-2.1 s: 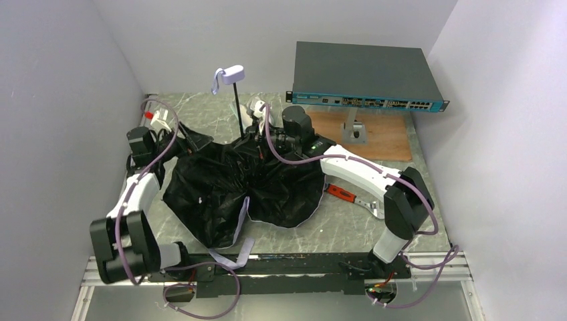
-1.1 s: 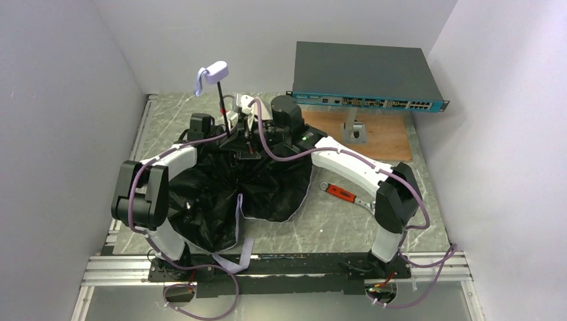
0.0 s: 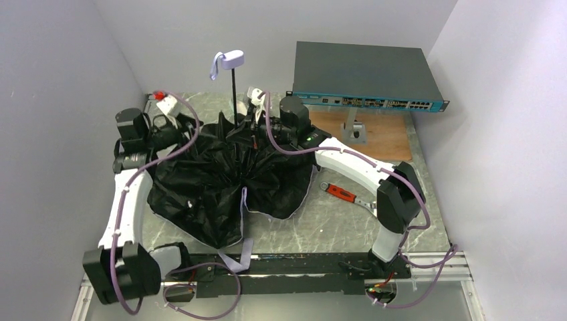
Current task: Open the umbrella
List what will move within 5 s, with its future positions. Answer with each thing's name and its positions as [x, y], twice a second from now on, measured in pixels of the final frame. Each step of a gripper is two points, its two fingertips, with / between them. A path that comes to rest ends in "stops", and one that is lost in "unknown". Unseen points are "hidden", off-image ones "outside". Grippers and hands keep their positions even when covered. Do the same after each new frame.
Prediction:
black and lavender umbrella: [229, 176] [226, 172] [219, 167] [207, 158] [204, 159] [200, 159] [193, 160] [183, 158] [161, 137] [126, 115] [109, 111]
robot's left gripper: [204, 124]/[217, 138] [228, 145]/[234, 157] [228, 157]/[231, 162] [209, 142]/[223, 162] [205, 134]/[217, 156] [226, 123]/[232, 134] [224, 131]/[226, 136] [219, 136]/[219, 137] [198, 119]/[198, 119] [174, 93]/[174, 93] [163, 82]/[163, 82]
robot's right gripper: [227, 137]/[227, 136] [222, 136]/[223, 135] [216, 123]/[217, 122] [221, 108]/[221, 107] [224, 104]/[224, 103] [218, 111]/[218, 110] [218, 112]/[219, 111] [219, 105]/[220, 104] [223, 111]/[230, 93] [262, 111]/[275, 93] [274, 114]/[284, 97]

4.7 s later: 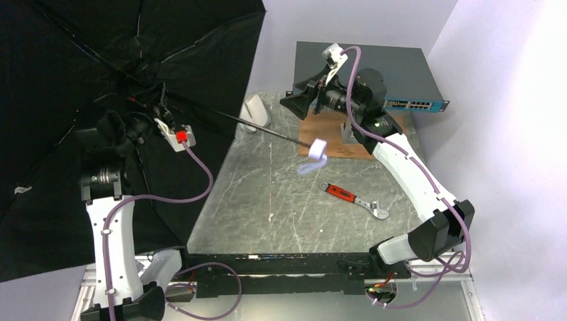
black and lavender umbrella: [115, 114] [102, 108] [106, 106] [114, 108] [122, 110] [127, 113] [132, 107] [135, 101] [133, 113] [136, 120] [137, 120]
robot's left gripper: [165, 86]/[165, 86] [163, 79]/[163, 79] [161, 80]/[161, 80] [166, 82]/[165, 91] [168, 99]/[168, 102] [156, 85]/[157, 87] [153, 68]/[153, 71] [156, 62]/[157, 65] [150, 67]/[151, 77] [184, 102]/[182, 116] [194, 116]/[194, 117]
robot's right gripper: [280, 101]/[294, 86] [258, 133]/[265, 110] [254, 157]/[258, 145] [257, 152]/[257, 152] [255, 155]/[255, 154] [255, 145]/[255, 144] [260, 140]/[260, 139] [260, 139]/[261, 138] [258, 145]/[259, 144] [262, 158]/[262, 157] [263, 169]/[265, 162]

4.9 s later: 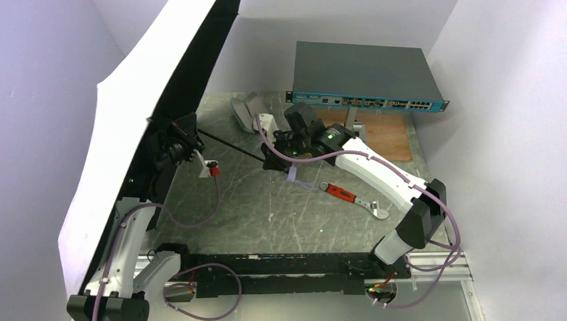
black and lavender umbrella: [138, 122] [122, 100] [120, 110] [123, 111] [117, 114] [105, 121] [93, 116] [86, 118] [125, 126] [167, 133] [190, 140]
robot's left gripper: [194, 116]/[194, 117] [171, 87]/[171, 88] [165, 106]/[165, 106] [155, 100]/[155, 101] [151, 103]/[151, 103] [148, 111]/[148, 112] [136, 113]/[136, 114] [129, 98]/[128, 98] [138, 111]/[125, 137] [219, 136]/[199, 153] [262, 150]/[254, 173]
robot's right gripper: [263, 168]/[265, 162] [269, 162]/[278, 139] [285, 150]/[298, 129] [287, 154]/[300, 133] [288, 155]/[300, 134] [288, 155]/[301, 134] [288, 156]/[300, 136] [289, 157]/[302, 137] [289, 159]/[301, 138] [295, 163]/[308, 142] [322, 176]/[339, 156]

